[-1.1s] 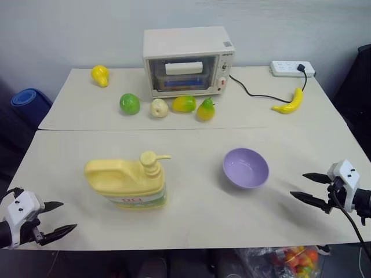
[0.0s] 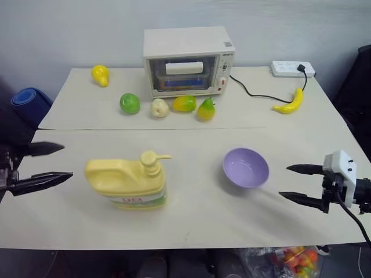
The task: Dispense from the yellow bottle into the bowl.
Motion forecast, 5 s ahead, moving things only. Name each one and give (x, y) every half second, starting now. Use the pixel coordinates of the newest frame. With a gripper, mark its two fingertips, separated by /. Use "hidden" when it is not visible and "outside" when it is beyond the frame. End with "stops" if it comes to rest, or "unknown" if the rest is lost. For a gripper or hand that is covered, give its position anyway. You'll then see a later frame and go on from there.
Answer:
purple bowl: (245, 168) (245, 168) (245, 168) (240, 166) (235, 164) (216, 159) (194, 152) (181, 144) stops
left gripper: (64, 147)/(73, 174) (106, 140)/(103, 179) (139, 143)/(130, 188) (138, 138)/(130, 176) (137, 132)/(130, 165) (139, 138)/(136, 154) (153, 145)/(152, 148) (155, 145)/(155, 149) (154, 144)/(153, 147) (149, 151)/(148, 154) (149, 153)/(149, 156)
right gripper: (286, 168)/(278, 193) (258, 174)/(253, 195) (237, 180)/(234, 194) (235, 180)/(232, 192) (234, 181)/(231, 189) (219, 179)/(218, 186) (201, 174)/(202, 181) (188, 164)/(188, 172) (190, 168)/(191, 176) stops

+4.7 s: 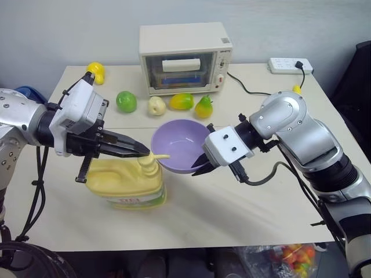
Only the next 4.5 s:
purple bowl: (183, 147) (182, 145) (182, 145) (184, 147) (185, 148) (186, 150) (205, 152) (235, 150) (243, 149) (245, 149)
left gripper: (150, 151)/(150, 154) (148, 153)/(148, 157) (147, 154)/(146, 157) (149, 156)/(148, 159) (154, 155)/(152, 158) (156, 135)/(155, 139) (127, 132)/(121, 154) (103, 137)/(99, 175) (83, 141)/(84, 178) (46, 140)/(53, 171)
right gripper: (191, 167)/(191, 175) (191, 166)/(191, 175) (191, 167)/(191, 175) (192, 170)/(193, 177) (193, 171)/(194, 178) (194, 173)/(195, 180) (209, 171)/(207, 179) (230, 165)/(227, 170) (257, 150)/(251, 167) (295, 152)/(289, 177)

